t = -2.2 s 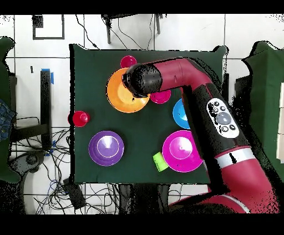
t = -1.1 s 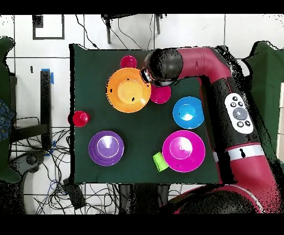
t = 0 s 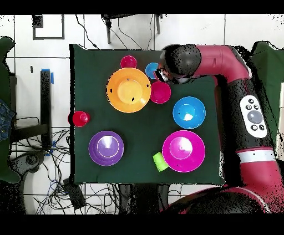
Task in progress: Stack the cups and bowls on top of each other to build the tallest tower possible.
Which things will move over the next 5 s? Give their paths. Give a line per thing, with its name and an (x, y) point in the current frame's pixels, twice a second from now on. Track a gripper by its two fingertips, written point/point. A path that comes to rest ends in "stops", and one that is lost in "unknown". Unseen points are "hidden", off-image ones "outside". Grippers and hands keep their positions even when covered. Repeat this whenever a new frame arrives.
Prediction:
gripper: (162, 75)/(170, 70) (175, 82)/(183, 78) (177, 88)/(186, 85) (168, 95)/(178, 93) (166, 102)/(175, 100) (171, 108)/(180, 106) (168, 110)/(177, 108) (164, 115)/(173, 113) (165, 117)/(173, 115) (170, 114)/(178, 112) (174, 111)/(182, 109)

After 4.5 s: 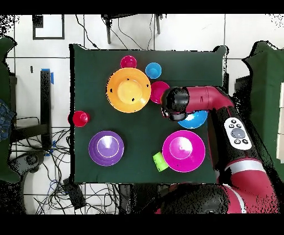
gripper: (171, 113)/(179, 111) (175, 111)/(183, 109) (176, 114)/(184, 112) (173, 115)/(181, 113) (173, 115)/(181, 114) (174, 114)/(182, 112) (175, 113)/(183, 111) (175, 113)/(184, 111) (175, 113)/(184, 111) (173, 114)/(181, 112) (172, 115)/(180, 113)

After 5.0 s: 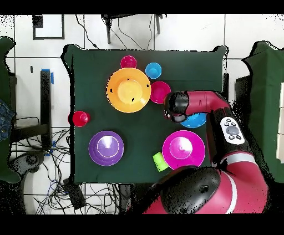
blue bowl: (192, 112) (195, 110) (204, 109) (205, 105) (200, 99) (189, 89) hidden hidden hidden (155, 61) (139, 63)
gripper: (172, 115)/(180, 113) (178, 117)/(186, 114) (192, 114)/(192, 114) (193, 112)/(193, 112) (191, 106)/(191, 106) (182, 97)/(182, 97) (171, 88)/(171, 88) (163, 82)/(163, 82) (155, 79)/(155, 79) (138, 70)/(138, 70) (120, 75)/(120, 75)

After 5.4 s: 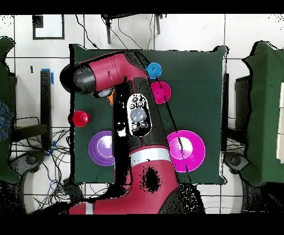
gripper: (112, 80)/(112, 80) (113, 89)/(113, 89) (118, 96)/(118, 96) (122, 98)/(122, 98) (121, 96)/(122, 96) (113, 95)/(121, 91) (114, 92)/(122, 89) (124, 90)/(133, 87) (158, 97)/(167, 96) (185, 113)/(194, 110) (177, 119)/(185, 114)

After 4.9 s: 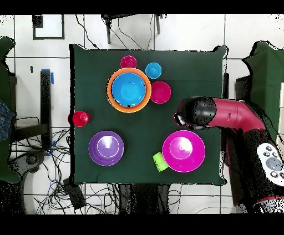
gripper: (181, 118)/(189, 114) (170, 118)/(177, 113) (169, 116)/(176, 110) (170, 119)/(175, 112) (175, 126)/(180, 119) (184, 129)/(188, 121) (186, 132)/(190, 124) (183, 134)/(187, 126) (183, 135)/(186, 128) (181, 138)/(183, 131) (179, 140)/(182, 133)

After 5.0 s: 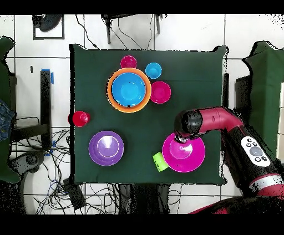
large magenta bowl: (184, 151) (183, 152) (183, 152) (183, 153) (170, 140) (165, 127) (161, 119) (166, 114) (160, 98) (158, 86) (158, 79)
gripper: (179, 141)/(182, 133) (178, 139)/(181, 133) (181, 137)/(181, 137) (182, 137)/(182, 137) (178, 124)/(178, 124) (171, 109)/(171, 109) (174, 110)/(174, 110) (177, 99)/(177, 99) (171, 84)/(171, 84) (169, 68)/(169, 68) (171, 64)/(171, 64)

